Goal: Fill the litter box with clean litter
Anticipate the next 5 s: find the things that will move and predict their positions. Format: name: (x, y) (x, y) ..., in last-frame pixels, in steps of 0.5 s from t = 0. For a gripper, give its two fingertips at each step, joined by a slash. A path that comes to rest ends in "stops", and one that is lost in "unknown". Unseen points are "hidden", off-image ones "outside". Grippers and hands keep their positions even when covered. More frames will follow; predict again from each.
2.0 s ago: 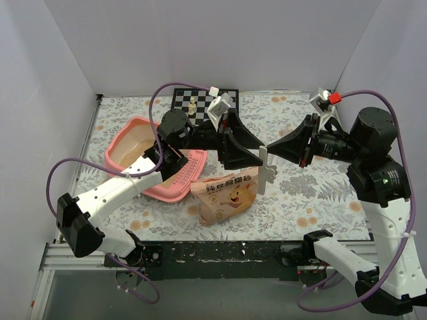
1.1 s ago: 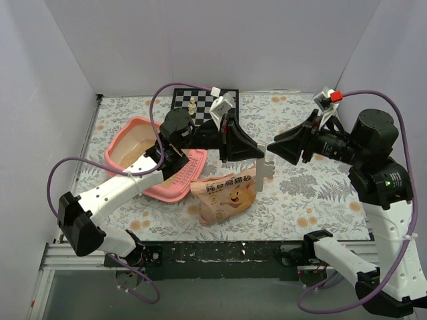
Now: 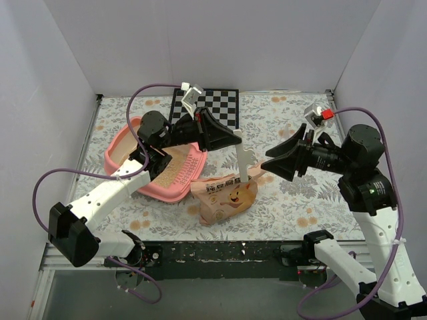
white bag clip: (243, 157) (242, 157) (241, 156) (242, 153) (246, 152) (250, 153) (250, 153) (245, 160) (243, 168) (240, 179) (236, 188)
orange cat litter bag: (226, 197) (226, 197) (226, 197) (226, 197) (226, 197) (226, 197) (226, 197) (226, 197) (225, 204) (225, 210) (225, 211)
robot's left gripper: (241, 137)/(241, 138) (240, 137)/(240, 138) (239, 137)/(239, 138) (237, 137)/(237, 141) (221, 156)/(225, 169) (217, 166)/(224, 178) (222, 181)/(227, 189) (225, 188)/(226, 190) (225, 197)/(225, 199) (222, 204)/(222, 206) (225, 204)/(225, 206)
robot's right gripper: (261, 163)/(265, 151) (255, 156)/(260, 146) (249, 157)/(252, 146) (244, 152)/(244, 152) (256, 145)/(256, 145) (255, 150)/(255, 150) (255, 151)/(255, 151) (251, 159)/(251, 159) (249, 166)/(249, 166) (244, 178)/(244, 178) (240, 184)/(240, 184)

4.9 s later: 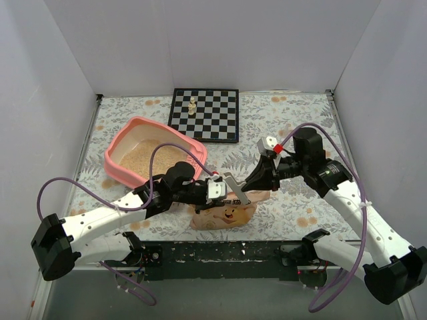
white bag clip: (237, 189) (233, 183) (235, 186) (236, 185) (234, 187) (237, 194) (242, 200) stops
robot's left gripper: (224, 204)/(224, 206) (225, 204)/(225, 206) (225, 204)/(225, 206) (225, 204)/(226, 206) (226, 204)/(226, 206) (226, 204)/(226, 205) (226, 203)/(226, 205) (225, 204)/(225, 205) (225, 201)/(225, 204) (213, 179)/(221, 205) (199, 141)/(220, 162)
robot's right gripper: (241, 186)/(241, 186) (237, 181)/(237, 181) (240, 184)/(240, 184) (241, 182)/(241, 182) (237, 185)/(237, 185) (240, 191)/(240, 191) (247, 197)/(247, 197) (243, 205)/(243, 205) (244, 209)/(248, 188) (242, 175)/(257, 156) (252, 148)/(276, 137)

